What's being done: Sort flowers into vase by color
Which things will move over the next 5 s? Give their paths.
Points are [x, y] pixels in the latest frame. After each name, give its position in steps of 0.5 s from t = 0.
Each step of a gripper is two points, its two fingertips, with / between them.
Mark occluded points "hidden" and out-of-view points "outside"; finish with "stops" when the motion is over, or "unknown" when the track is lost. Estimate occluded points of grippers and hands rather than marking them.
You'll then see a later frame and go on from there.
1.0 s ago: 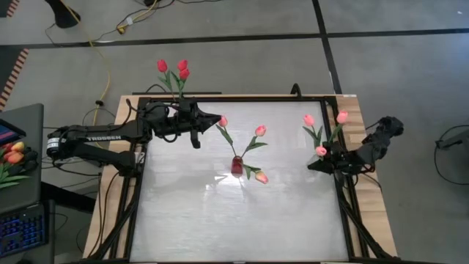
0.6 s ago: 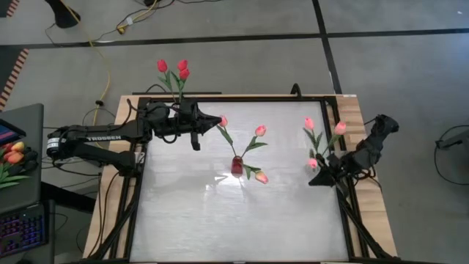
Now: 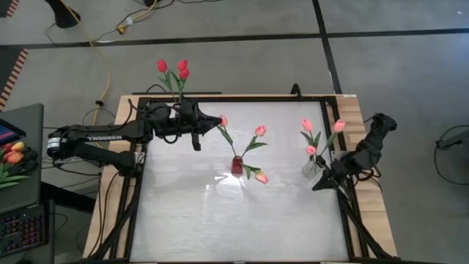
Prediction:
robot's left gripper: [222, 120]/[222, 120] [223, 123]/[223, 123] [219, 135]/[219, 135] [210, 142]/[210, 142] [197, 140]/[197, 140] [197, 139]/[197, 139] [198, 151]/[198, 151] [197, 152]/[197, 152] [196, 146]/[196, 146] [194, 146]/[194, 146] [191, 150]/[191, 150]
robot's right gripper: [313, 190]/[313, 190] [318, 202]/[318, 201] [317, 203]/[317, 202] [314, 199]/[313, 198] [311, 196]/[311, 195] [310, 195]/[309, 194] [307, 190]/[306, 189] stops

